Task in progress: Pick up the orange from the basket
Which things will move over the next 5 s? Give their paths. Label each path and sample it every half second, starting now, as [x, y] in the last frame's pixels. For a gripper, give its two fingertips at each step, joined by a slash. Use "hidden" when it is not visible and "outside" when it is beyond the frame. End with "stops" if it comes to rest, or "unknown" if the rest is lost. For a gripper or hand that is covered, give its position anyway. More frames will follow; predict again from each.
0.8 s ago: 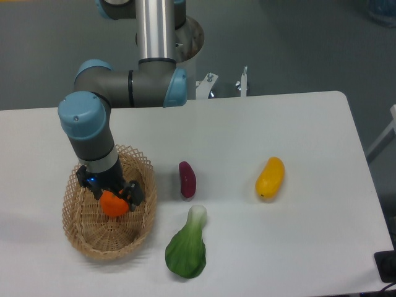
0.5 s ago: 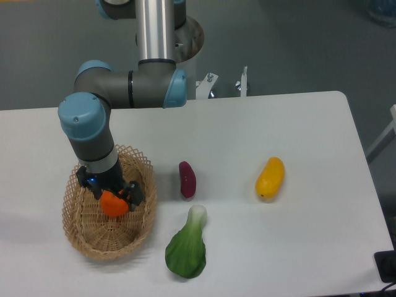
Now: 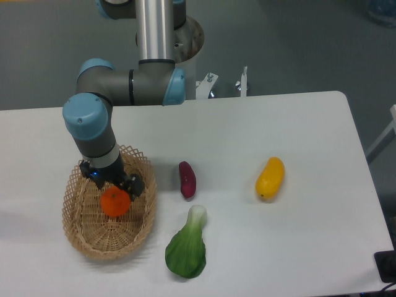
orange: [115, 202] [115, 202] [115, 202] [115, 202] [116, 201] [131, 197] [197, 176] [262, 153] [272, 149] stops
gripper: [134, 198]/[104, 187] [128, 194]/[99, 184] [125, 206]/[98, 192] [125, 206]/[99, 191] [124, 206]/[105, 195] [135, 202]/[115, 191] [207, 179]/[185, 169] [283, 154]/[260, 144] [285, 154]/[262, 144] stops

